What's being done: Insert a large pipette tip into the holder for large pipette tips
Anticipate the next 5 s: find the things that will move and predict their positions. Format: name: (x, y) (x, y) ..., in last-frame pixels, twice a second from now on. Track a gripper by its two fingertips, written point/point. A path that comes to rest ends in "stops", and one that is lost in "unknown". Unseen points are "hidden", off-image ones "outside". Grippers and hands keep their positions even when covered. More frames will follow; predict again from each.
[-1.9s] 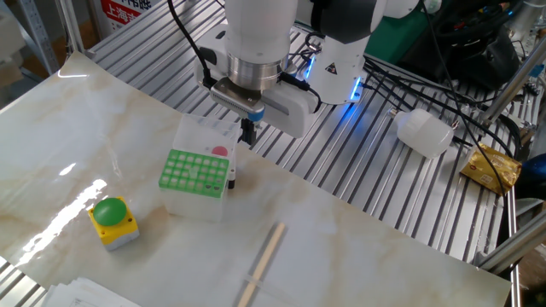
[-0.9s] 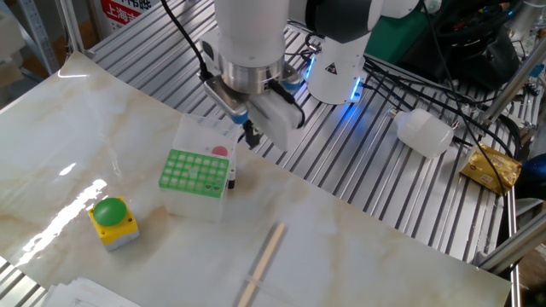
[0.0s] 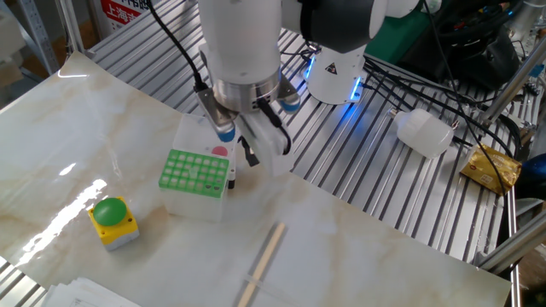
gripper: (252, 162)/(252, 162) (251, 164)/(251, 164) (251, 164)/(251, 164) (251, 165)/(251, 165) (254, 177)/(254, 177) (257, 193)/(257, 193) (256, 206)/(256, 206) (253, 227)/(253, 227) (250, 242)/(250, 242) (245, 250)/(245, 250) (239, 259)/(239, 259)

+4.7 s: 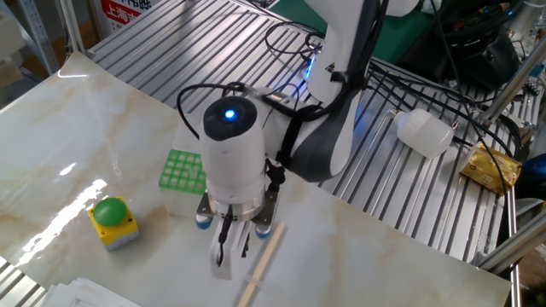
gripper: (242, 254)/(242, 254) (238, 262)/(238, 262) (237, 266)/(237, 266) (234, 268)/(234, 268) (233, 268)/(233, 268) (232, 268)/(232, 268) (232, 268)/(232, 268) (232, 268)/(232, 268) (241, 249)/(225, 287) (244, 248)/(228, 285) (247, 251)/(231, 287)

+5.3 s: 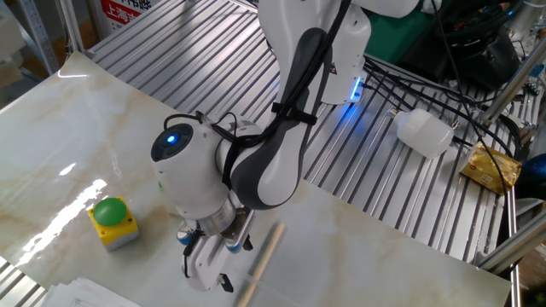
large translucent pipette tip: (270, 290) (270, 290) (270, 290) (270, 290) (270, 290) (270, 290) (269, 288) (268, 287) (268, 285) (271, 281) (273, 272)
gripper: (248, 252)/(232, 288) (247, 253)/(232, 288) (248, 254)/(233, 289) (247, 254)/(233, 289) (247, 254)/(232, 289) (247, 254)/(232, 289) (247, 254)/(232, 289) (247, 254)/(232, 289) (240, 269)/(239, 272) (243, 263)/(242, 266) (244, 251)/(242, 254)

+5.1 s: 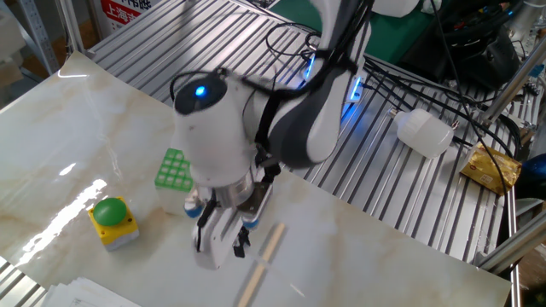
large translucent pipette tip: (273, 270) (265, 252) (262, 240) (260, 232) (258, 219) (257, 211) (257, 208) (256, 205) stops
gripper: (244, 249)/(242, 252) (240, 235)/(239, 238) (239, 227)/(238, 231) (237, 219)/(236, 223) (231, 201)/(230, 204) (229, 195)/(228, 198) (226, 188)/(226, 191) stops

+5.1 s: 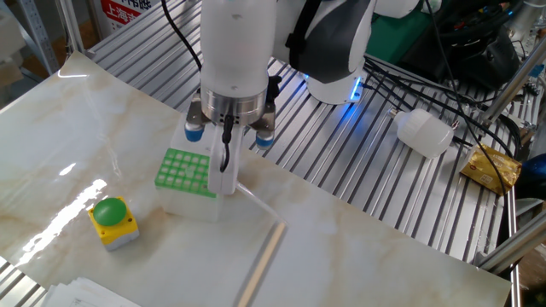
large translucent pipette tip: (259, 202) (257, 201) (255, 194) (250, 180) (237, 162) (222, 149) (209, 140) (203, 134) (197, 132) (190, 132) (186, 131)
gripper: (227, 184)/(226, 187) (227, 183)/(226, 186) (227, 173)/(226, 177) (223, 163)/(222, 167) (207, 140)/(205, 143) (193, 125)/(192, 128) (185, 119)/(183, 122) (173, 109)/(172, 112) (171, 104)/(170, 107) (162, 103)/(161, 106) (160, 103)/(158, 106)

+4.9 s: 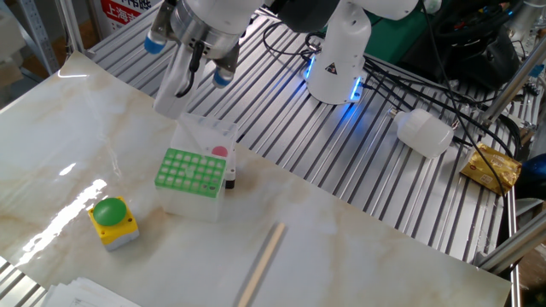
large translucent pipette tip: (188, 131) (179, 130) (175, 130) (176, 133) (177, 136) (179, 137) (181, 139) (183, 140) (178, 137) stops
gripper: (160, 103)/(158, 106) (155, 104)/(154, 107) (153, 106)/(152, 109) (155, 110)/(154, 113) (157, 113)/(156, 116) (161, 117)/(160, 120) (163, 118)/(162, 121) (164, 118)/(163, 121) (160, 115)/(159, 118) stops

